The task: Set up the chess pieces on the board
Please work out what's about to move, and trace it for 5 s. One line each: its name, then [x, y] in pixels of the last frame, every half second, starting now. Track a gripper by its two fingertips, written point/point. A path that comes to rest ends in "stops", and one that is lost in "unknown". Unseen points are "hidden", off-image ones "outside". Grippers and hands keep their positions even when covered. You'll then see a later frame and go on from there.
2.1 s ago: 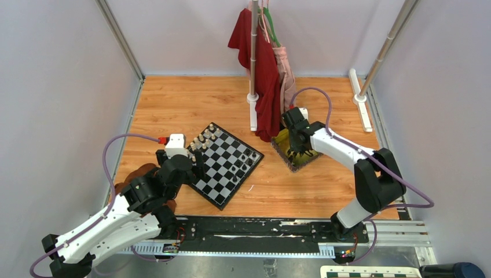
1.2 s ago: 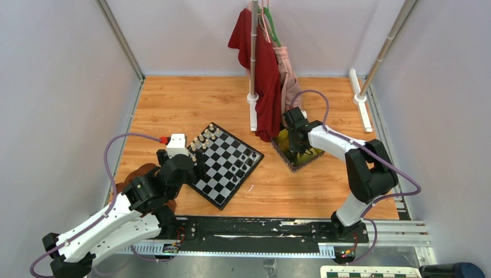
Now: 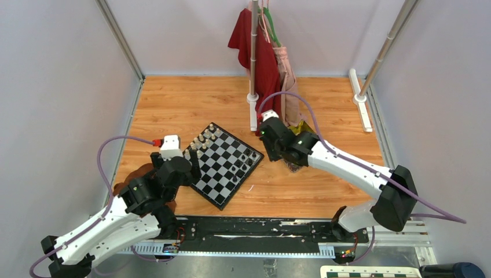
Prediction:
robot's left gripper: [173, 163]/[198, 161] [157, 157]/[183, 152] [136, 154]/[163, 147] [134, 157]/[161, 150] [133, 158]/[160, 151] [133, 158]/[160, 151] [133, 158]/[160, 151] [134, 158]/[161, 151] [135, 158]/[162, 151] [149, 150]/[177, 145] [163, 143]/[190, 140]
robot's right gripper: [271, 152]/[271, 152] [242, 178]/[243, 178] [229, 189]/[229, 189] [223, 192]/[224, 192] [224, 194]/[224, 193] [224, 192]/[224, 192] [224, 191]/[224, 191] [223, 196]/[226, 190] [222, 189]/[227, 182] [261, 146]/[272, 141] [296, 143]/[307, 142]

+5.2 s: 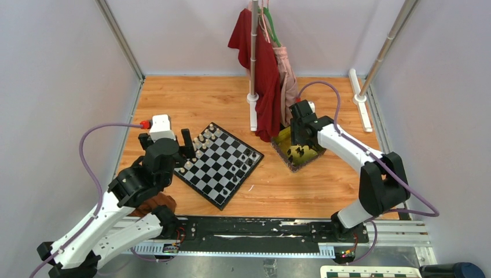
robot's left gripper: [163, 141]/[190, 138] [166, 142]/[192, 139] [166, 143]/[192, 140] [166, 143]/[191, 140] [166, 143]/[191, 140] [165, 144]/[191, 141] [165, 148]/[190, 144] [162, 152]/[187, 147] [156, 154]/[182, 148] stops
robot's right gripper: [296, 143]/[308, 142] [298, 145]/[306, 145] [299, 145]/[304, 145] [301, 149]/[306, 149] [303, 149]/[303, 149] [305, 146]/[305, 146] [295, 145]/[296, 145] [261, 160]/[261, 160] [237, 181]/[238, 181] [232, 184]/[232, 184] [230, 186]/[231, 185]

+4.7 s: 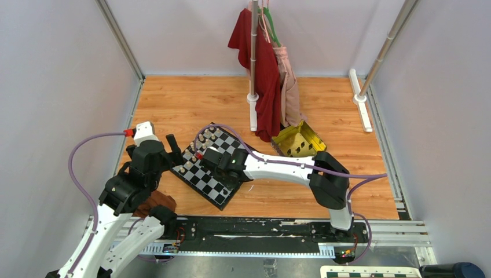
robot's right gripper: [231, 185]/[231, 184] [230, 185]/[230, 184] [230, 185]/[231, 184] [230, 184]/[230, 183] [229, 184]/[230, 183] [228, 186]/[231, 183] [228, 186]/[232, 182] [227, 178]/[230, 174] [269, 143]/[278, 140] [290, 147]/[299, 146] [288, 152]/[296, 151]

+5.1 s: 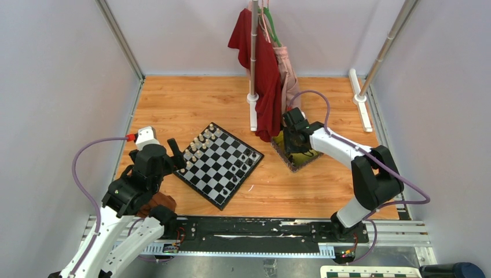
robot's left gripper: [157, 161]/[181, 153] [157, 161]/[182, 153] [158, 161]/[182, 153] [157, 162]/[181, 154] [157, 162]/[181, 154] [154, 162]/[178, 153] [143, 150]/[169, 141] [123, 116]/[153, 105] [131, 107]/[162, 99] [140, 113]/[167, 104] [141, 115]/[167, 105]
robot's right gripper: [288, 152]/[296, 151] [289, 156]/[295, 156] [291, 156]/[292, 156] [295, 151]/[296, 151] [275, 146]/[276, 146] [243, 167]/[244, 166] [227, 186]/[228, 185] [218, 197]/[219, 196] [217, 203]/[217, 201] [214, 202]/[215, 201] [216, 196]/[217, 195]

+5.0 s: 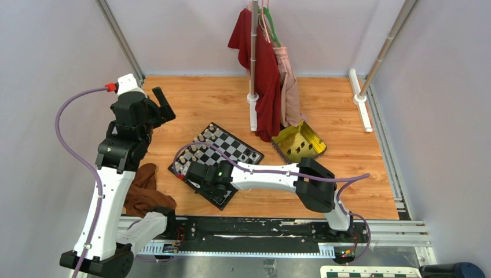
robot's left gripper: [141, 115]/[167, 105] [141, 115]/[167, 105] [141, 115]/[167, 105] [142, 115]/[168, 104] [142, 115]/[168, 104] [142, 115]/[168, 104] [143, 117]/[168, 106] [146, 121]/[171, 110] [150, 127]/[174, 117] [150, 130]/[174, 120] [150, 132]/[174, 121]
robot's right gripper: [216, 196]/[217, 195] [217, 198]/[218, 196] [217, 198]/[218, 196] [218, 200]/[220, 196] [216, 201]/[218, 196] [214, 197]/[216, 193] [230, 154]/[235, 149] [283, 138]/[290, 136] [288, 143]/[294, 142] [288, 146]/[293, 146] [288, 149]/[292, 149]

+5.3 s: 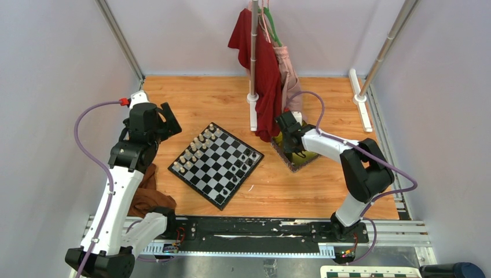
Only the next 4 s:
robot's right gripper: [288, 150]/[292, 150] [290, 150]/[291, 150] [291, 146]/[292, 146] [281, 147]/[282, 147] [250, 160]/[251, 159] [226, 181]/[227, 180] [216, 190]/[216, 189] [210, 193]/[210, 193] [209, 195]/[210, 194]

